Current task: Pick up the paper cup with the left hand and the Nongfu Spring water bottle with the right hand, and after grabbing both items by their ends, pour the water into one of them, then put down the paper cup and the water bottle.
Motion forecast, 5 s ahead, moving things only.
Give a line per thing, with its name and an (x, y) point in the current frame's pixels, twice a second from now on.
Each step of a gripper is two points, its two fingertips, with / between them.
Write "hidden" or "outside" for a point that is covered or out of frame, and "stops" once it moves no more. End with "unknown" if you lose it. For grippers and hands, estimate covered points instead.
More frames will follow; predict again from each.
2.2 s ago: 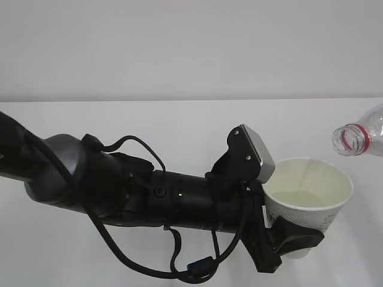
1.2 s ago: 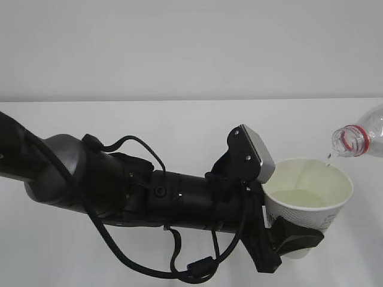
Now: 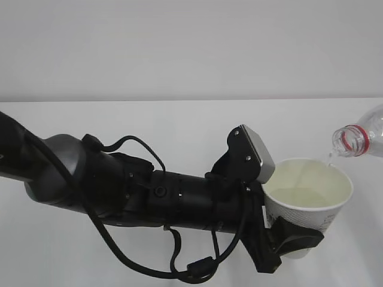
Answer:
clear water bottle with red label: (364, 135) (364, 135) (364, 135) (364, 135) (365, 131) (367, 122) (372, 106) (381, 76) hidden hidden hidden

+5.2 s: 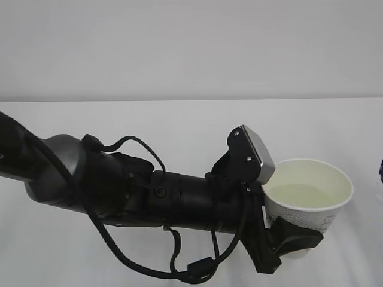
clear water bottle with red label: (382, 178) (378, 173) (374, 164) (370, 153) (367, 149) (366, 149) (366, 150) (365, 150) (363, 150) stops
robot's right gripper: outside (375, 140)/outside (361, 151)/outside (348, 143)/(375, 142) (342, 145)/(369, 144) (340, 145)/(370, 144) (339, 144)/(374, 142) (338, 147)/(378, 146) (347, 166)/outside (358, 163)/outside (365, 154)/outside

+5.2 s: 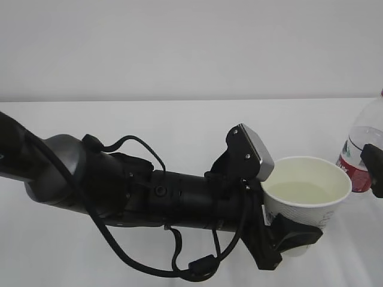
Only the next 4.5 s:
white paper cup: (305, 203) (279, 176) (244, 152) (214, 144) (182, 141) (149, 139) (117, 135) (92, 124) (77, 120) (80, 132)
robot's left gripper: (295, 201)/(315, 232) (271, 176)/(293, 198) (242, 151)/(262, 167) (214, 146)/(230, 160) (181, 142)/(196, 153) (153, 139)/(170, 148) (118, 138)/(137, 143) (90, 129)/(112, 130) (75, 128)/(98, 126) (78, 139)/(100, 138)
robot's right gripper: (368, 152)/outside (367, 141)/outside (359, 111)/outside (356, 117)/outside stops

